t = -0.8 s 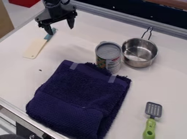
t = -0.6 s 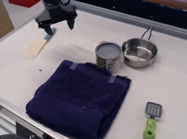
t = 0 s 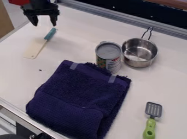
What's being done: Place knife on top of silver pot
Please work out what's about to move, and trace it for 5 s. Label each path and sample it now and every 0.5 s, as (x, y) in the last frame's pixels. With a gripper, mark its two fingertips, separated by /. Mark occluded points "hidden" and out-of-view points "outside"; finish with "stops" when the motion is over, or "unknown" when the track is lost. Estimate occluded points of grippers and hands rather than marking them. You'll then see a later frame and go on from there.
cream toy knife with blue handle: (39, 45) (39, 45) (39, 45) (39, 45) (39, 45) (57, 40) (75, 34) (93, 29) (113, 38) (134, 50) (147, 60)
black robot gripper: (36, 26)/(54, 26) (41, 28)/(57, 30) (40, 33)/(56, 36) (43, 35)/(55, 37) (47, 35)/(52, 37) (61, 29)/(68, 30) (76, 24)/(83, 24) (91, 18)/(99, 17) (108, 25)/(116, 24) (126, 35)/(134, 34) (137, 44)/(145, 43)

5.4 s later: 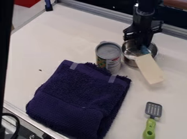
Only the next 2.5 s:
black robot gripper: (139, 49)/(147, 48) (138, 52)/(146, 51) (137, 55)/(146, 53) (134, 57)/(152, 54) (130, 49)/(151, 45) (111, 36)/(132, 33)

